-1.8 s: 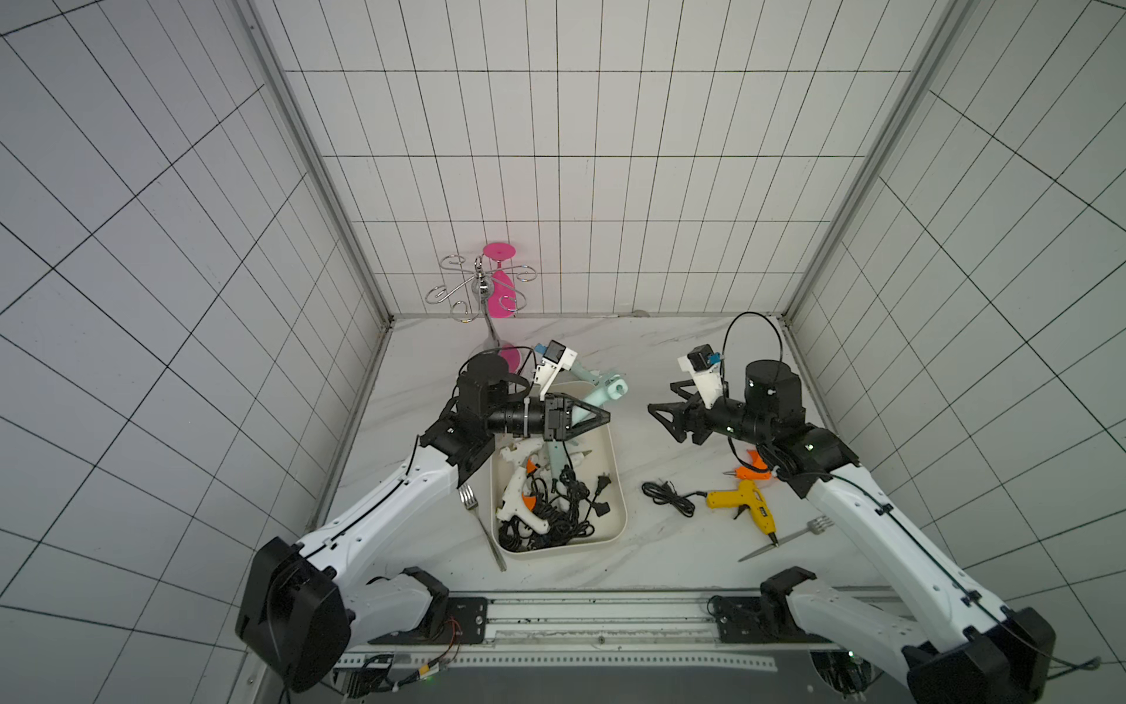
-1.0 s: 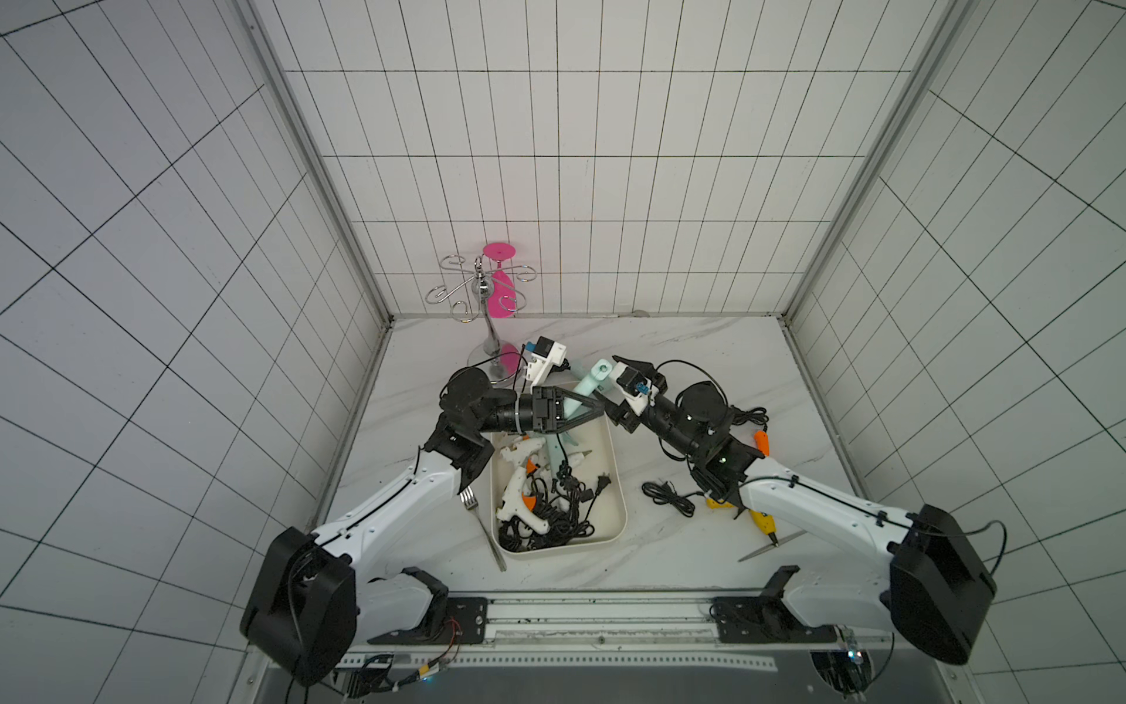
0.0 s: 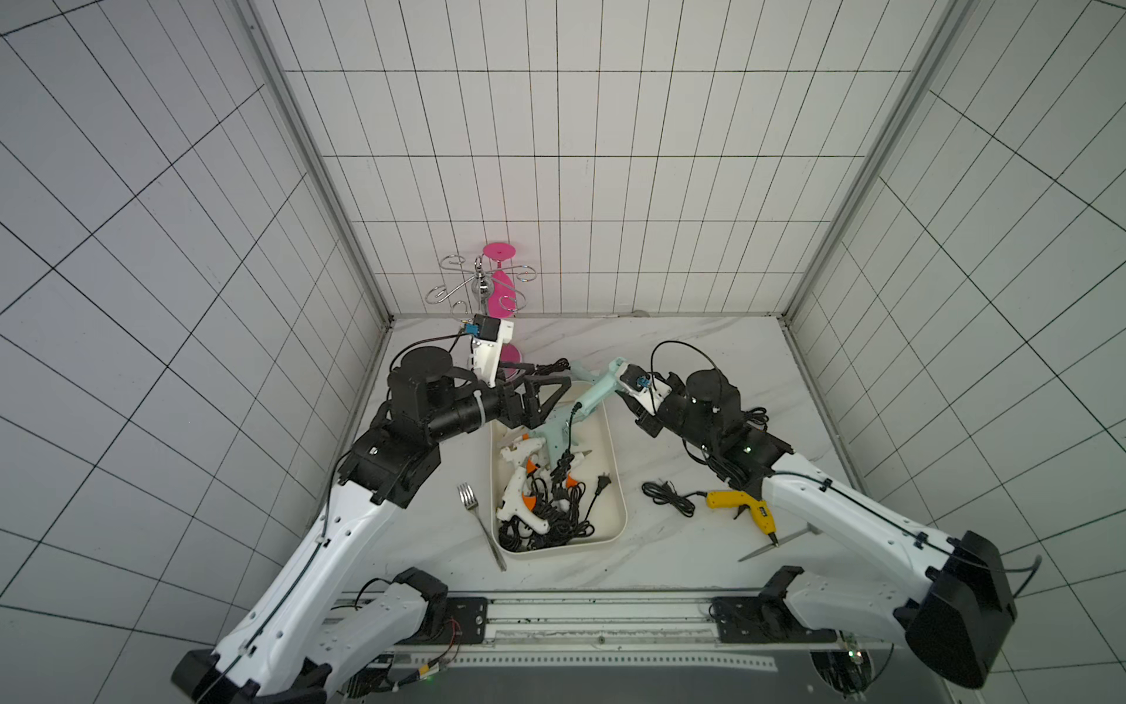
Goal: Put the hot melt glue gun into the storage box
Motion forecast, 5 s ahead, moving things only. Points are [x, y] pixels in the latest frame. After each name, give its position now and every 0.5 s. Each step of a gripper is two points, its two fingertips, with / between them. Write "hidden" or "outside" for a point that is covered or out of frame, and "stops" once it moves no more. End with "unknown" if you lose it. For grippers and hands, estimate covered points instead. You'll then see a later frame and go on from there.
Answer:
mint green glue gun: [598, 389] [583, 435] [569, 461] [563, 453] [566, 447] [566, 447] [566, 447] [555, 444] stops
mint green glue gun: [593, 378] [593, 378] [593, 378] [593, 378] [593, 378] [593, 378] [592, 378] [597, 385] [639, 396] [654, 405] [661, 415]
robot's left gripper: [534, 367]/[568, 380] [470, 381]/[520, 392] [470, 406]/[517, 418] [467, 406]/[515, 418] [524, 418]/[564, 437] [562, 440]/[595, 454] [542, 454]/[575, 462] [530, 461]/[564, 466] [521, 463]/[556, 465] [527, 436]/[566, 444] [515, 413]/[557, 423]
robot's right gripper: [616, 389]/[626, 375] [596, 441]/[598, 425] [590, 466]/[589, 451] [581, 458]/[582, 416] [611, 391]/[635, 361] [607, 365]/[633, 357] [597, 371]/[623, 361] [606, 389]/[632, 380] [659, 396]/[690, 392] [622, 379]/[653, 376] [613, 391]/[638, 389]

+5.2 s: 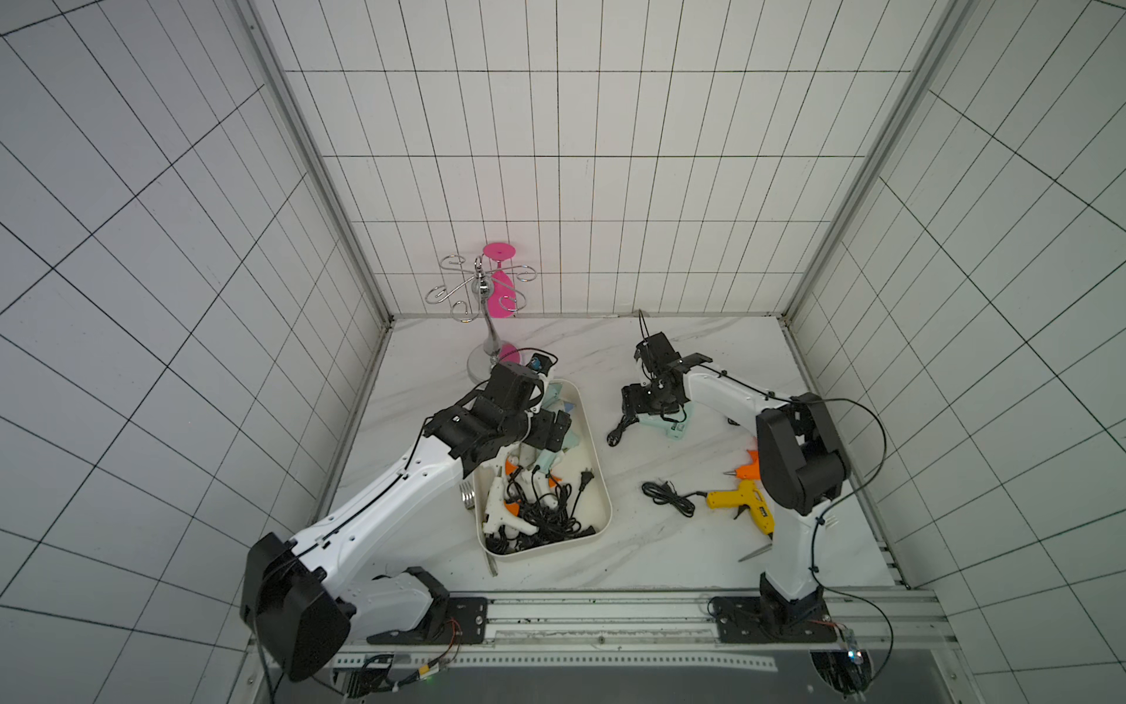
mint green glue gun: [663, 419] [668, 419] [670, 418] [674, 418] [675, 422] [675, 416] [678, 389] [666, 384] [662, 388] stops
robot's left gripper: [529, 408]/[569, 424] [616, 398]/[644, 431] [634, 408]/[652, 444] [645, 408]/[662, 437] [654, 430]/[662, 442] [644, 436]/[653, 444] [659, 412]/[662, 413] [649, 409]/[650, 406] [644, 417]/[645, 413] [643, 420]/[645, 416] [628, 412]/[639, 404]
robot's right gripper: [625, 409]/[654, 406] [704, 387]/[741, 398] [718, 417]/[755, 433] [710, 419]/[743, 436] [706, 422]/[737, 439] [744, 401]/[775, 420] [705, 395]/[729, 396] [673, 403]/[703, 375] [666, 389]/[696, 360] [663, 386]/[679, 368] [667, 389]/[678, 376]

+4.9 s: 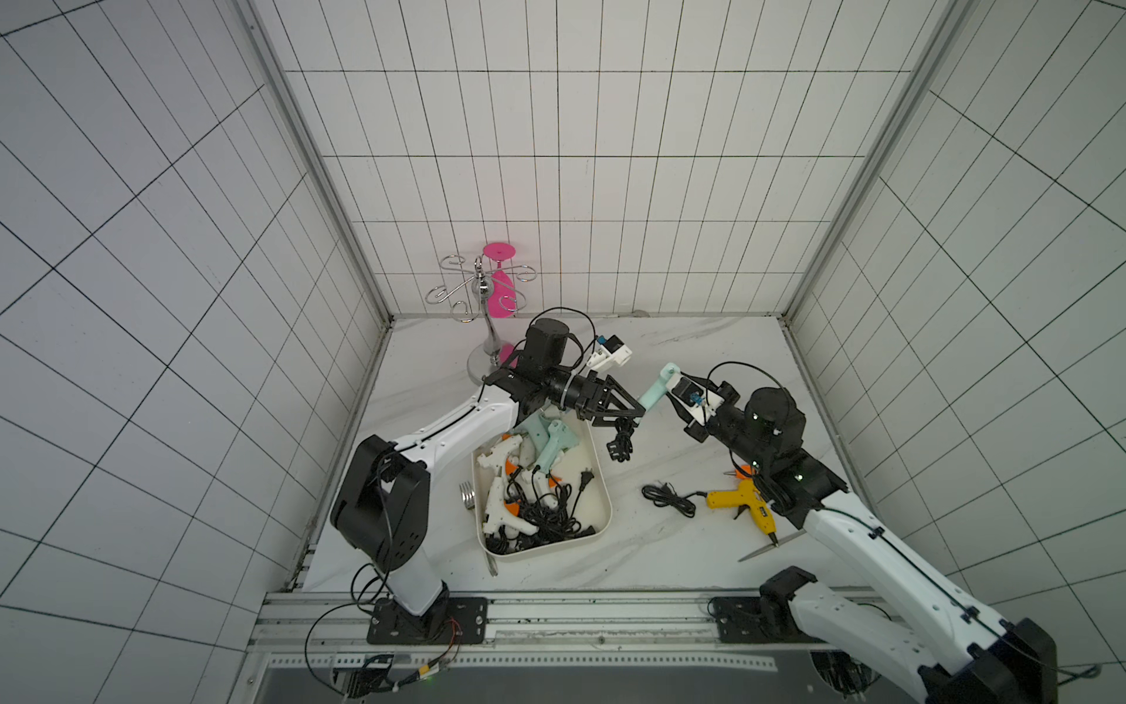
mint green glue gun: [552, 444] [552, 444] [548, 444] [538, 446] [529, 447] [526, 445] hidden [526, 449] [526, 449] [538, 451] [551, 454]
mint green glue gun: [660, 385] [645, 392] [585, 442] [569, 453] [556, 460] [558, 454] [558, 454] [558, 454] [558, 454] [569, 456] [581, 458]
robot's left gripper: [639, 421]/[642, 412] [537, 370]/[579, 380] [412, 377]/[467, 373] [413, 399]/[467, 396] [421, 409]/[473, 406] [443, 414]/[492, 414] [523, 441]/[563, 455] [554, 446]/[591, 465] [568, 445]/[604, 461] [593, 457]/[622, 480] [611, 441]/[641, 474]
robot's right gripper: [665, 387]/[677, 374] [659, 394]/[669, 380] [596, 448]/[596, 432] [568, 455]/[564, 441] [573, 455]/[566, 432] [580, 431]/[580, 399] [714, 403]/[743, 406] [768, 448]/[798, 465] [762, 440]/[787, 452] [763, 437]/[774, 442] [766, 430]/[774, 434]

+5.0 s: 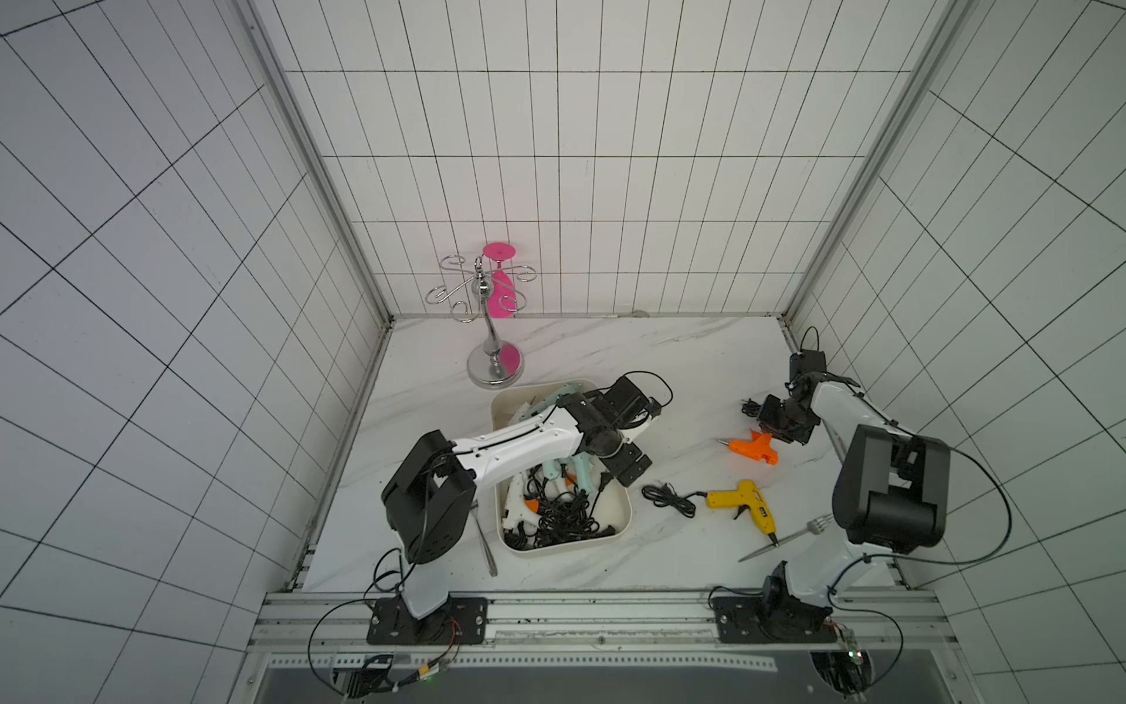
orange glue gun: [755, 445] [729, 419] [686, 375] [674, 377] [659, 379] [624, 381] [611, 404] [606, 404] [606, 391] [598, 408] [590, 425]
robot's left gripper: [611, 441]/[641, 474] [624, 414]/[657, 449] [648, 392]/[684, 416] [648, 371]/[674, 382] [658, 381]/[665, 383] [606, 373]/[611, 370] [604, 408]/[607, 402] [601, 411]/[605, 402] [530, 350]/[552, 339] [490, 355]/[527, 350] [498, 377]/[534, 373]
robot's right gripper: [766, 430]/[774, 434] [739, 401]/[745, 407] [699, 358]/[704, 364] [684, 360]/[690, 366] [675, 358]/[685, 365] [678, 397]/[705, 373] [629, 416]/[636, 387] [618, 403]/[620, 393] [619, 395]/[625, 384] [576, 406]/[581, 405] [571, 448]/[574, 452]

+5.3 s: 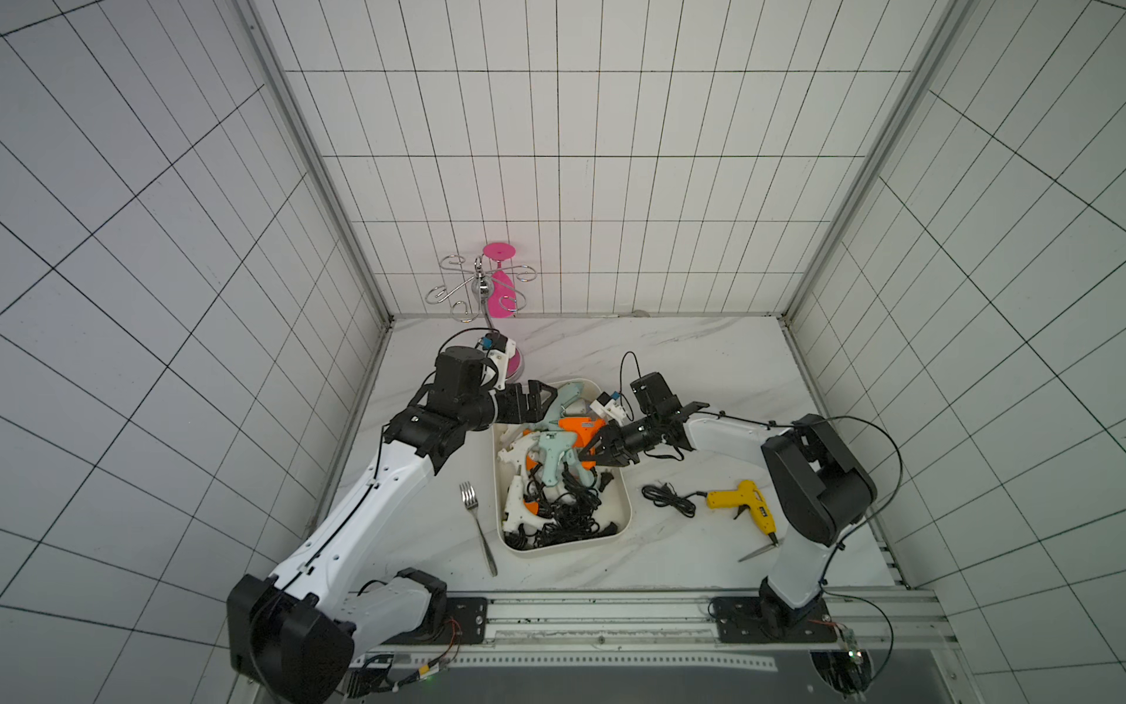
robot's left gripper: [517, 393]/[555, 392] [521, 399]/[560, 401] [512, 405]/[554, 407] [504, 412]/[546, 415] [521, 398]/[562, 401] [508, 396]/[551, 400] [515, 407]/[556, 411] [533, 415]/[565, 419] [532, 414]/[572, 420] [500, 415]/[546, 415] [481, 457]/[526, 454]
robot's right gripper: [578, 458]/[584, 462] [597, 452]/[613, 456] [607, 445]/[610, 445] [591, 453]/[593, 453] [616, 437]/[618, 436] [592, 443]/[594, 442] [611, 424]/[618, 419] [574, 448]/[579, 446] [605, 431]/[619, 426] [709, 453]/[730, 464] [714, 481]/[736, 500]

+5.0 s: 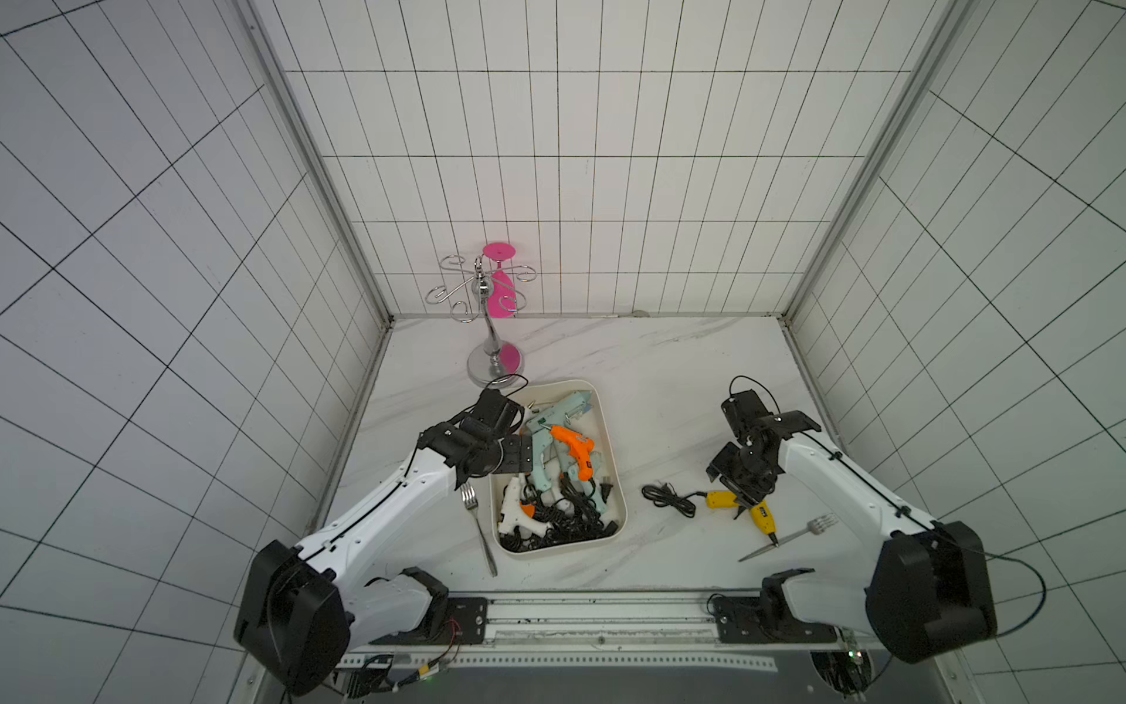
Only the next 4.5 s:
mint green glue gun: [533, 456] [533, 456] [546, 442] [568, 417] stops
mint green glue gun: [566, 466] [566, 466] [580, 454] [598, 431] stops
orange glue gun: [575, 449] [575, 449] [590, 440] [616, 422] stops
yellow glue gun: [744, 505] [744, 504] [735, 482] [718, 440] [706, 403] [663, 364] [642, 392] [637, 398] [617, 415] [594, 425]
cream storage box: [554, 468] [554, 468] [566, 458] [584, 435] stops
robot's left gripper: [481, 457]/[526, 454] [484, 472]/[525, 471] [502, 464]/[532, 463] [527, 436]/[554, 433] [513, 394]/[556, 392] [558, 355]/[593, 378] [612, 358]/[632, 401] [633, 378]/[639, 396] [597, 396]/[603, 413] [561, 401]/[567, 417]
robot's right gripper: [715, 481]/[736, 500] [709, 489]/[730, 508] [709, 489]/[724, 502] [699, 449]/[712, 456] [697, 416]/[709, 422] [654, 377]/[658, 384] [638, 411]/[636, 416] [634, 419]/[631, 425] [693, 370]/[695, 382] [693, 389]/[700, 404]

